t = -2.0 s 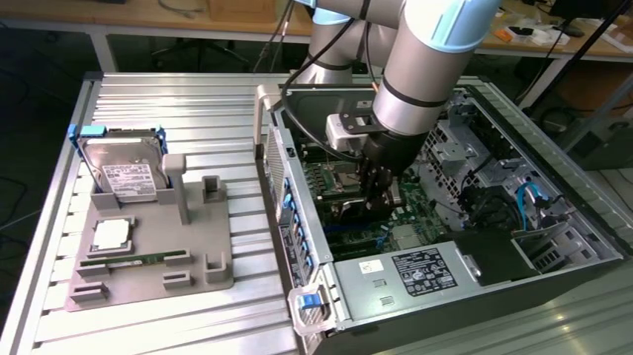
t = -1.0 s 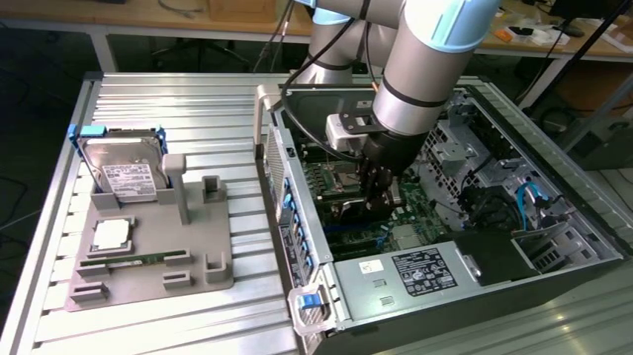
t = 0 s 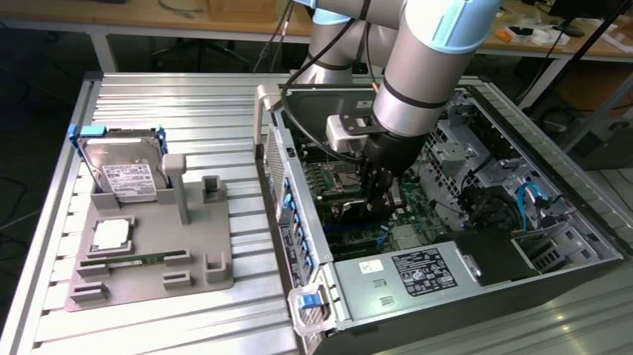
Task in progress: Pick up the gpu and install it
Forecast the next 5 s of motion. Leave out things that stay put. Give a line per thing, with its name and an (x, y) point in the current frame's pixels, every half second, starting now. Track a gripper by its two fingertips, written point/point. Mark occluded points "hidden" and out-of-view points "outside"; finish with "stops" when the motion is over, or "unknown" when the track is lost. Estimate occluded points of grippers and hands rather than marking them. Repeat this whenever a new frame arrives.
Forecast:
gripper: (362, 202)/(365, 210) (361, 203)/(365, 211) (361, 203)/(364, 212) (360, 204)/(364, 212) (360, 204)/(364, 212) (360, 204)/(364, 212) (358, 207)/(361, 215) (355, 201)/(363, 222) (360, 187)/(370, 212) (361, 189)/(369, 209) (363, 195)/(366, 204)

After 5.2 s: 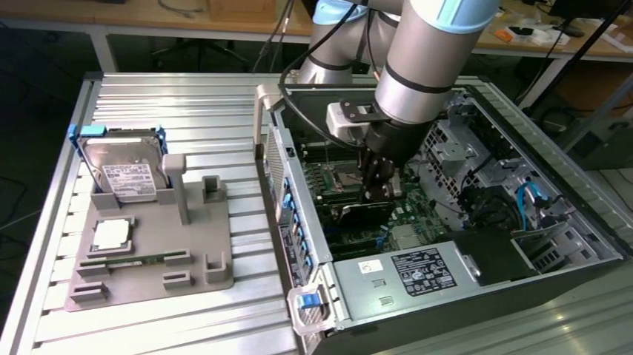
gripper: (363, 196)/(366, 203) (364, 199)/(365, 200) (364, 199)/(365, 200) (363, 199)/(364, 200) (360, 200)/(361, 200) (358, 200)/(358, 201) (357, 203)/(357, 203) (356, 203)/(356, 204) (357, 199)/(358, 200) (355, 198)/(355, 198) (350, 198)/(350, 198)

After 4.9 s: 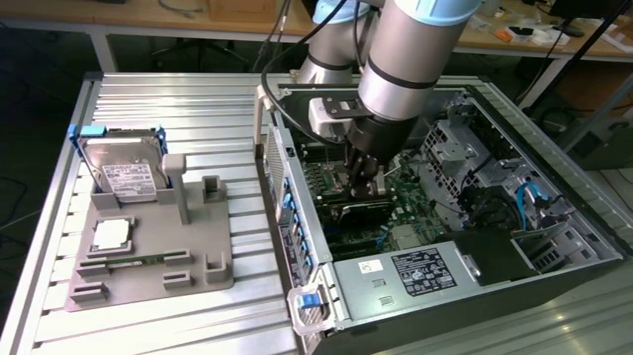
gripper: (351, 198)/(351, 198) (346, 197)/(346, 198) (341, 196)/(342, 196) (337, 194)/(337, 194) (332, 193)/(332, 194) (326, 194)/(327, 194) (318, 194)/(318, 194) (314, 194)/(314, 195) (311, 195)/(311, 195) stops

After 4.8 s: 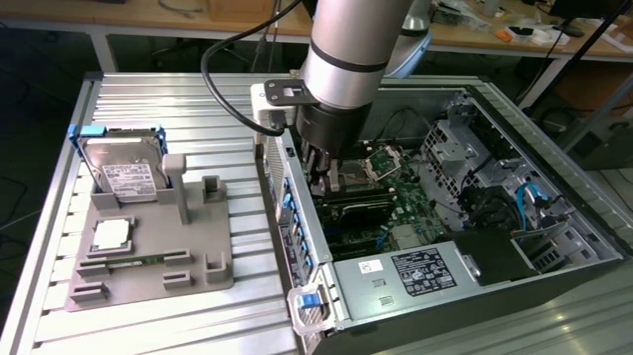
gripper: (309, 196)/(309, 196) (309, 195)/(309, 195) (309, 194)/(309, 195) (308, 194)/(308, 195) (308, 194)/(308, 194) (308, 194)/(308, 194) (308, 196)/(308, 197) (307, 200)/(307, 200) (312, 200)/(312, 200) (327, 200)/(328, 200) (348, 201)/(348, 201)

